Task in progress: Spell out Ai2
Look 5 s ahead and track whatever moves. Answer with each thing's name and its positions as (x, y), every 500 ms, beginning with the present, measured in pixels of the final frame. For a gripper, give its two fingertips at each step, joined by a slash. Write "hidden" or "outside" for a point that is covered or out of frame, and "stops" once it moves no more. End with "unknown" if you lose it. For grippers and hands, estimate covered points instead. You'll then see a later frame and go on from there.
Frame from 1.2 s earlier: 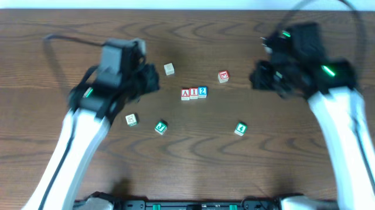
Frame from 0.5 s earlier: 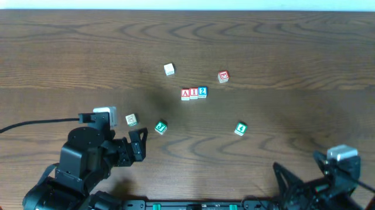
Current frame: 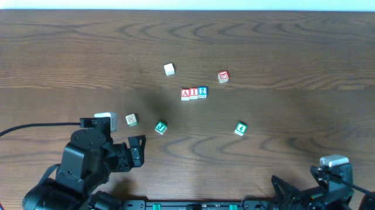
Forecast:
robot's left gripper: (114, 138)/(144, 138) (79, 131)/(113, 127) (90, 136)/(119, 131) stops
robot's right gripper: (273, 177)/(309, 168) (273, 177)/(309, 168) (273, 177)/(309, 168) (273, 177)/(309, 168) (273, 177)/(309, 168) (274, 176)/(310, 167) (273, 144)/(311, 136) (260, 146)/(292, 141) (255, 150)/(285, 146) stops

